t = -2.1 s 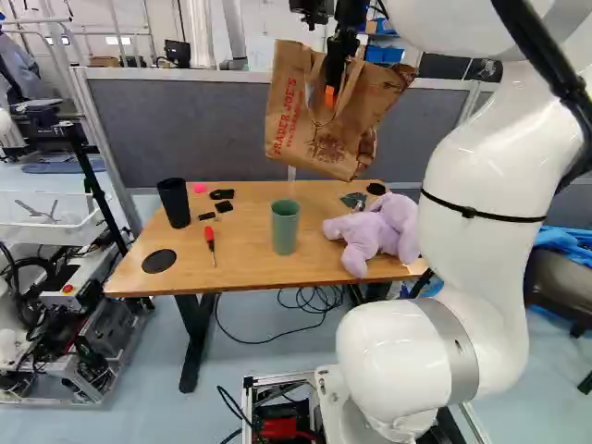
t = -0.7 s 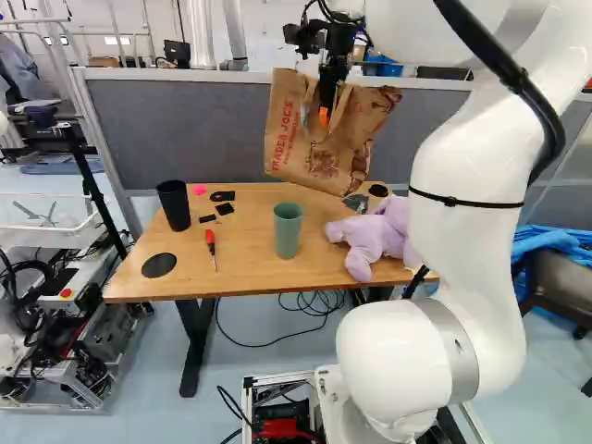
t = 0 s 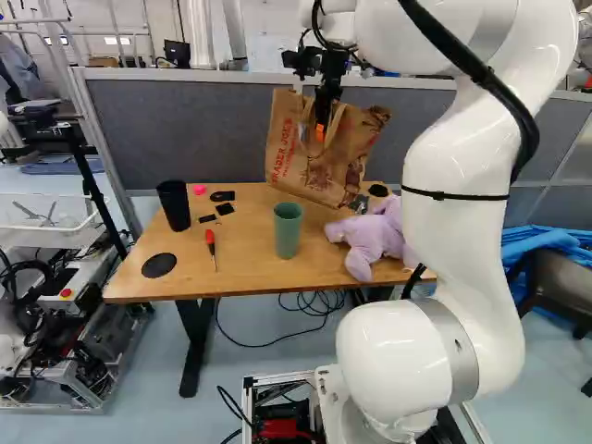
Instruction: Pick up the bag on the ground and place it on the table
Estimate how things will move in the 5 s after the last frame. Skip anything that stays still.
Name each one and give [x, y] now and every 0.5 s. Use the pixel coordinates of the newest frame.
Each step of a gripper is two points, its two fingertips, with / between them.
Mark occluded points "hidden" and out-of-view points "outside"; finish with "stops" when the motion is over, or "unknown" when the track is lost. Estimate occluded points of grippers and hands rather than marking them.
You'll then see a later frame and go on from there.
brown Trader Joe's paper bag: [320, 149] [317, 157] [315, 161] [313, 165] [312, 170] [311, 175] [311, 175] [311, 175] [311, 175] [310, 173] [307, 168]
robot's right gripper: [320, 141]/[321, 141] [317, 149]/[318, 149] [314, 155]/[314, 155] [314, 155]/[314, 155] [308, 156]/[320, 151] [304, 150]/[326, 141] [304, 139]/[328, 130] [305, 128]/[329, 118] [306, 121]/[330, 111] stops

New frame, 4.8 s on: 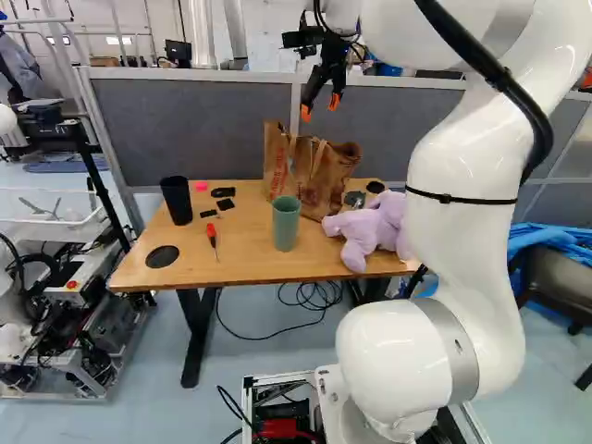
brown Trader Joe's paper bag: [309, 170] [305, 164] [302, 158] [301, 154] [299, 149] stops
robot's right gripper: [306, 121]/[330, 111] [306, 121]/[330, 111] [306, 121]/[330, 111] [306, 121]/[330, 111] [306, 121]/[330, 111] [306, 121]/[330, 111] [306, 122]/[330, 111] [305, 125]/[330, 114] [304, 131]/[330, 119] [302, 140]/[330, 127] [301, 151]/[332, 138]

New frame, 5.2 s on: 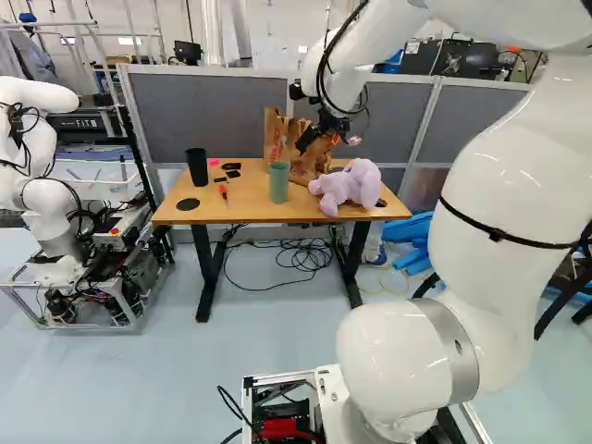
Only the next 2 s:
robot's right gripper: [301, 156]/[332, 143] [301, 168]/[335, 158] [302, 179]/[338, 171] [304, 187]/[342, 183] [305, 194]/[344, 191]

